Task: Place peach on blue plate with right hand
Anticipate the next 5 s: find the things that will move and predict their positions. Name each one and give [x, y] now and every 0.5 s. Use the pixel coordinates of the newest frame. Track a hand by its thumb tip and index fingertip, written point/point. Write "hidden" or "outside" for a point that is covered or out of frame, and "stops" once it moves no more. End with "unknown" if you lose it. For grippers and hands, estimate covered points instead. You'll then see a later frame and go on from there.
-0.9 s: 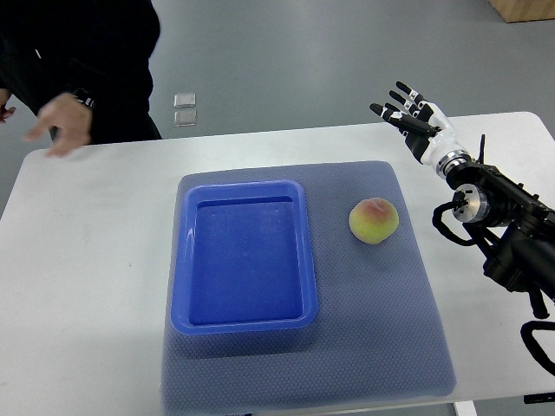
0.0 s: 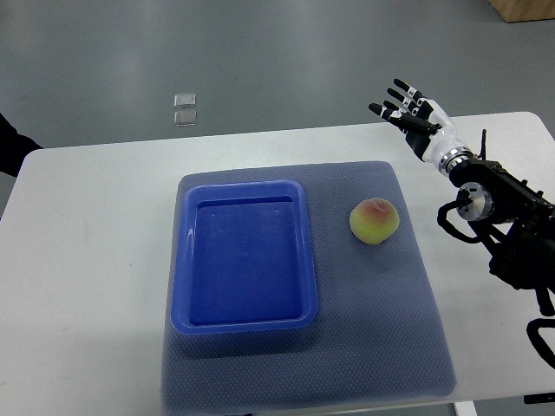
yellow-red peach: [374, 221] [374, 221] [374, 221] [374, 221] [374, 221] [357, 213] [330, 200] [302, 187] [268, 215] [240, 245] [239, 245]
right black-and-white robot hand: [371, 107]/[385, 104] [367, 114]/[380, 107] [350, 158]/[349, 126] [363, 197]/[334, 153] [383, 230]/[336, 195] [374, 235]/[322, 205] [345, 220]/[299, 192] [316, 206]/[275, 179] [282, 233]/[241, 209] [255, 246]/[213, 220] [251, 188]/[210, 141]

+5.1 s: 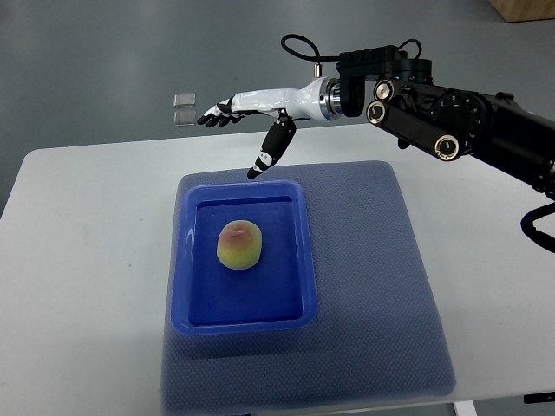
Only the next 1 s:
right black-and-white robot hand: [250, 176]/[209, 125] [304, 145]/[289, 116] [358, 114]/[369, 108]

